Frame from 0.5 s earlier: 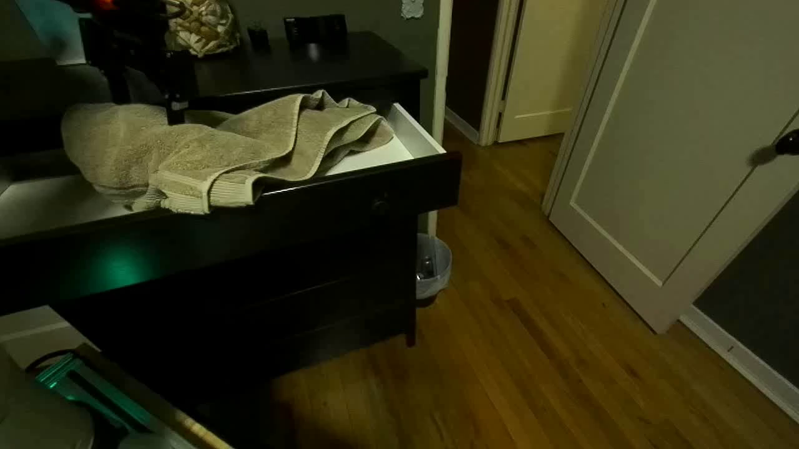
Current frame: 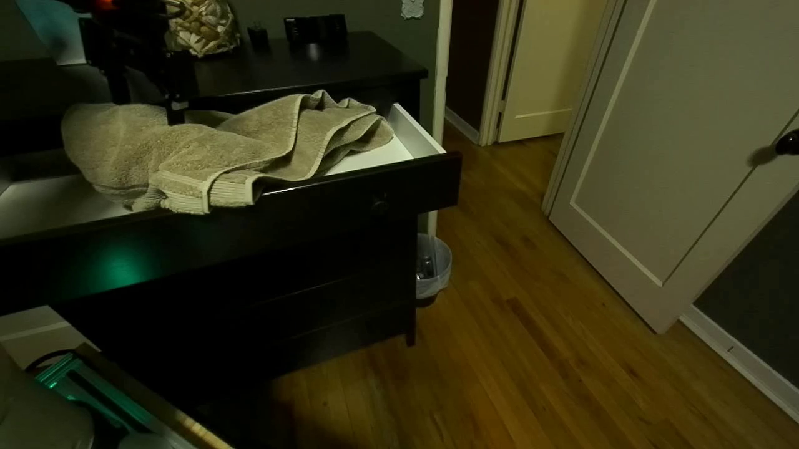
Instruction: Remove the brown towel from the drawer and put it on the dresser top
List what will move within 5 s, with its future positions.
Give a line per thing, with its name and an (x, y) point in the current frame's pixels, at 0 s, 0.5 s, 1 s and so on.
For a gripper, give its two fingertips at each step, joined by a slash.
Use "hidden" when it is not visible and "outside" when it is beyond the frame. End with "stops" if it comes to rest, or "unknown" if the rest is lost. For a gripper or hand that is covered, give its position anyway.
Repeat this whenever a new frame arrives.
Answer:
brown towel: (220, 150) (220, 150) (220, 150) (220, 150) (229, 152) (239, 154) (236, 153) (228, 147) (238, 103) (242, 93) (264, 75)
gripper: (179, 126)/(128, 107) (148, 88)/(90, 81) (111, 82)/(50, 93) (120, 108)/(57, 122) (153, 128)/(96, 149) (188, 132)/(144, 157) (193, 149)/(174, 157) (183, 122)/(175, 123) (220, 12)/(213, 14) outside outside

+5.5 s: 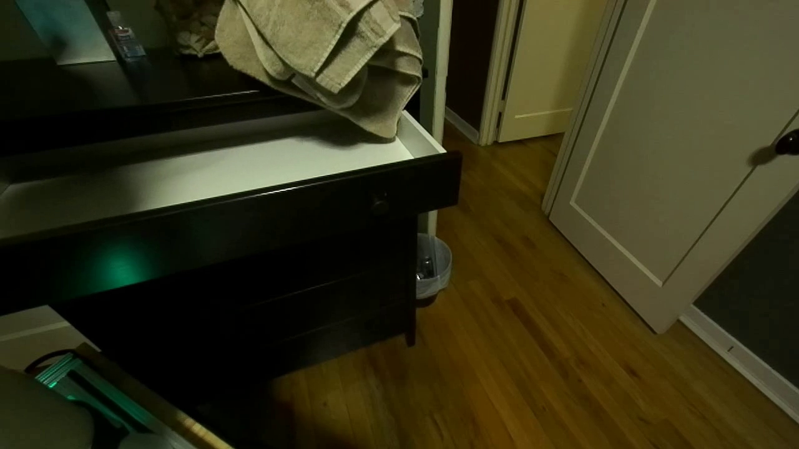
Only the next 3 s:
brown towel: (322, 25) (334, 4) (320, 7) (316, 13) (308, 22) (305, 29) (305, 30)

